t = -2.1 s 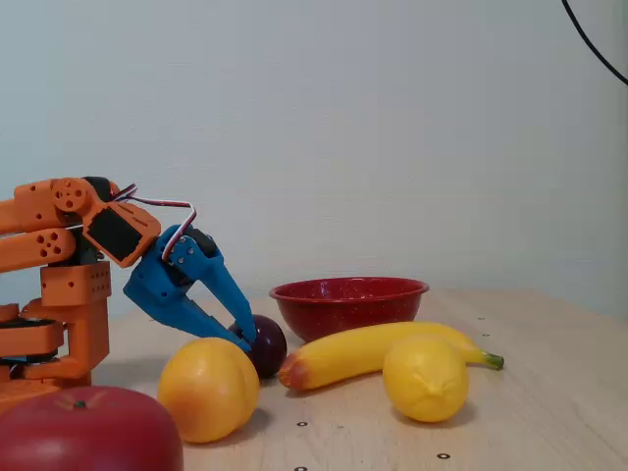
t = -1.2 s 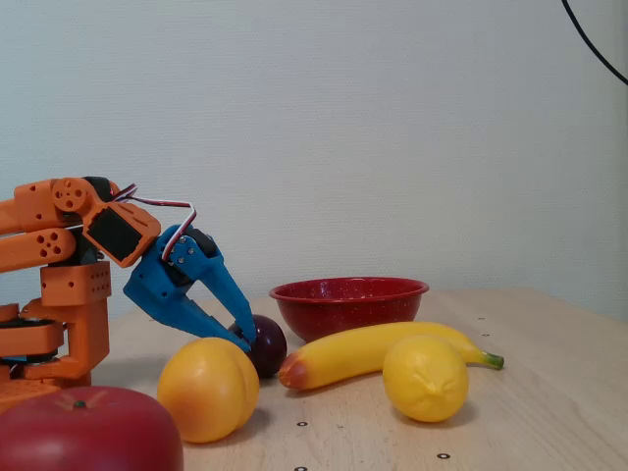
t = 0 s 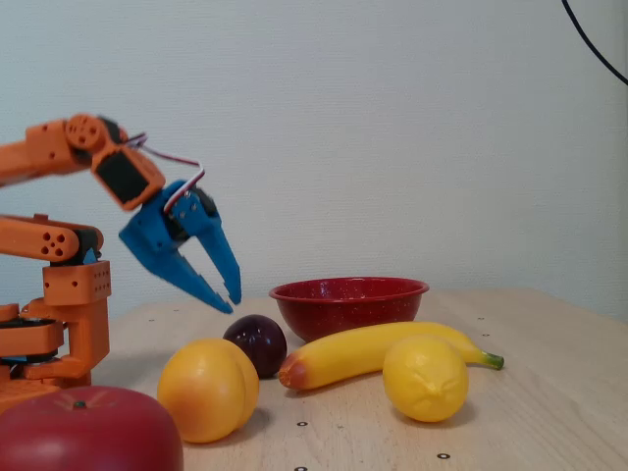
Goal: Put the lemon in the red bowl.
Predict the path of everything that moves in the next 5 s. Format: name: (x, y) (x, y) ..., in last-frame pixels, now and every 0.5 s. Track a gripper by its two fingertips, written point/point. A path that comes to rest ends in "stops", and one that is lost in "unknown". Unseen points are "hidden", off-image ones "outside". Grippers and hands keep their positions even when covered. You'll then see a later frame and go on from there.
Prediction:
blue gripper: (231, 312)/(237, 302) (245, 274)/(254, 266) (300, 272)/(315, 266) (332, 305)/(392, 278) (342, 353)/(471, 289) (347, 398)/(523, 314) (352, 417)/(530, 333) (365, 419)/(540, 328) (368, 419)/(536, 342) (369, 419)/(517, 372) (370, 418)/(494, 394)

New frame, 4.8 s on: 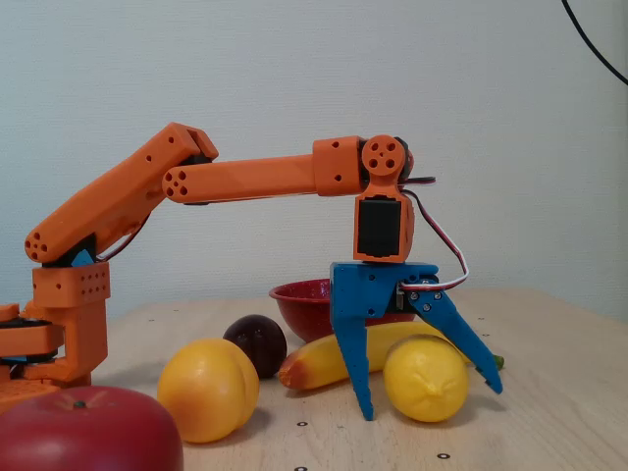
yellow lemon: (425, 379) (419, 379) (398, 348) (354, 268) (309, 188) (333, 209) (336, 274) (355, 307) (376, 311) (362, 312) (377, 312)
blue gripper: (369, 419)/(499, 392) (373, 417)/(486, 399) (360, 384)/(458, 369) (323, 306)/(410, 284) (286, 227)/(361, 198) (324, 246)/(372, 203) (325, 296)/(364, 259) (338, 271)/(348, 261) (338, 247)/(344, 239) (300, 250)/(305, 239) (279, 318)/(285, 308)

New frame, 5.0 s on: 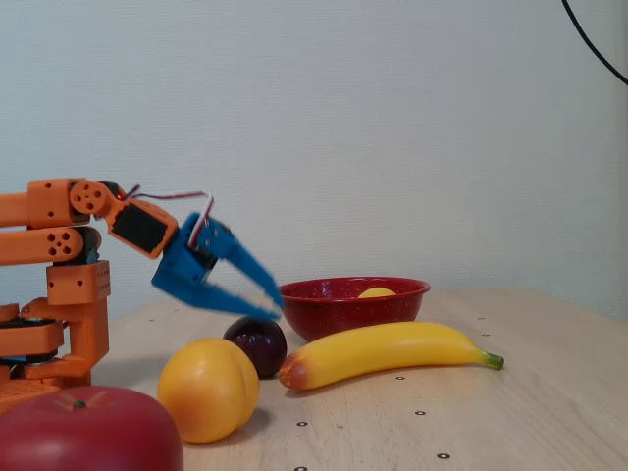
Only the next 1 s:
blue gripper: (279, 318)/(285, 308) (271, 321)/(274, 310) (259, 336)/(263, 327)

